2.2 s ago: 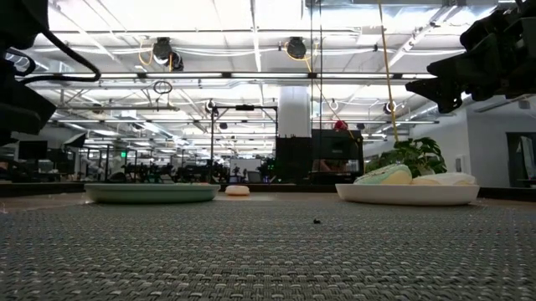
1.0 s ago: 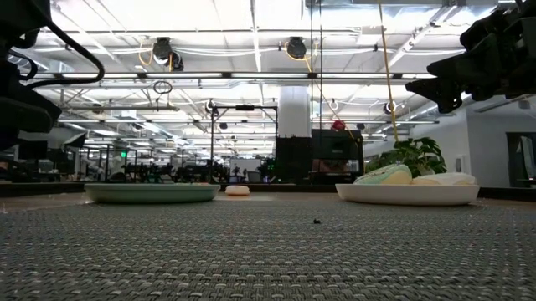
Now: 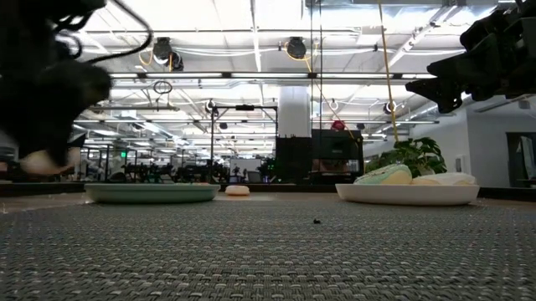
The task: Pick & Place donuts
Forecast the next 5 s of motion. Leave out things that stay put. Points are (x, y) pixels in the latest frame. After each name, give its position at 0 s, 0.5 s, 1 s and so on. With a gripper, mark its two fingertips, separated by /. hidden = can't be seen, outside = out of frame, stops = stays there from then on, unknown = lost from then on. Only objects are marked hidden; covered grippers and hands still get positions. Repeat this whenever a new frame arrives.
yellow drizzled donut: (50, 160) (105, 166) (160, 172) (170, 179) (177, 186) stops
robot's left gripper: (48, 171)/(61, 169) (165, 172)/(175, 165) (170, 183)/(176, 180) (161, 187)/(174, 181) (136, 176)/(145, 159) (22, 165)/outside outside outside outside (55, 133)/(27, 137) outside

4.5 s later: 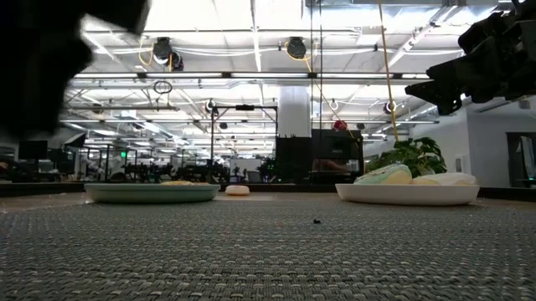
yellow iced donut: hidden hidden hidden hidden hidden hidden hidden hidden hidden (122, 139) (142, 151)
robot's left gripper: (55, 133)/(27, 137) outside outside outside outside outside outside outside outside (114, 151)/(115, 150) (145, 163)/(150, 164)

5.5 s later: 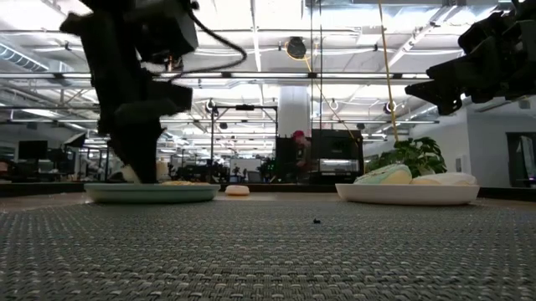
yellow iced donut: (145, 172) (138, 186) (134, 187) stops
robot's left gripper: (146, 182)/(151, 183) (135, 192)/(144, 196) (131, 193)/(140, 197) (128, 194)/(136, 198) (140, 187)/(147, 189) (195, 129)/(203, 129) (236, 93)/(253, 96) (197, 142)/(215, 141) (199, 168)/(212, 170) (193, 180)/(210, 182) (190, 188)/(207, 190)

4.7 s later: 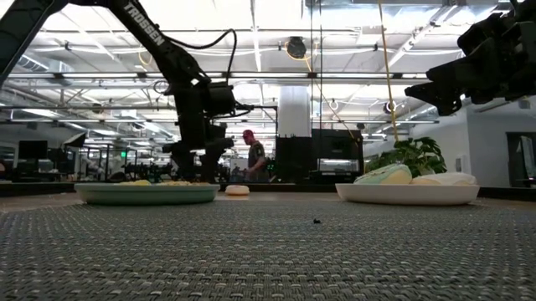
orange iced donut: (199, 188) (199, 188) (198, 188) (199, 181) (187, 149) (152, 155) (115, 184) (108, 186) stops
robot's left gripper: (194, 183)/(211, 184) (189, 189)/(206, 192) (192, 190)/(205, 192) (198, 184)/(205, 185) (183, 143)/(188, 142) (150, 137)/(153, 139) (103, 187)/(106, 189) (87, 190)/(98, 194) (85, 189)/(98, 195) (104, 171)/(122, 171) (140, 153)/(161, 155)

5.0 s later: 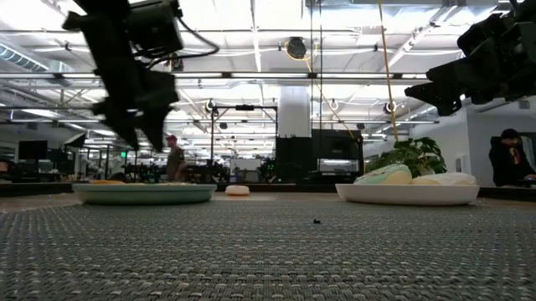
pale pink donut: (237, 191) (237, 191) (237, 191) (237, 191) (237, 191) (237, 190) (231, 182) (208, 145) (184, 142) (157, 164) (147, 178)
robot's left gripper: (140, 153)/(161, 155) (209, 144)/(230, 138) (232, 172)/(249, 175) (227, 182)/(248, 183) (225, 195)/(246, 197) (224, 195)/(242, 198) (229, 191)/(237, 192) (204, 150)/(210, 149) (176, 148)/(178, 149) (143, 176)/(146, 177) (135, 185)/(147, 185)

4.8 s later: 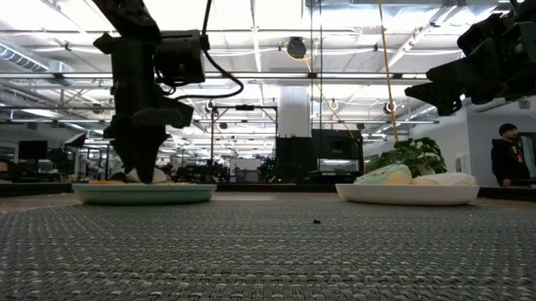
pale pink donut: (147, 176) (146, 182) stops
robot's left gripper: (139, 184)/(145, 184) (135, 184)/(150, 185) (151, 158)/(165, 154) (170, 135)/(177, 133) (188, 128)/(198, 119) (190, 111)/(194, 95) (156, 95)/(152, 75) (144, 96)/(138, 76) stops

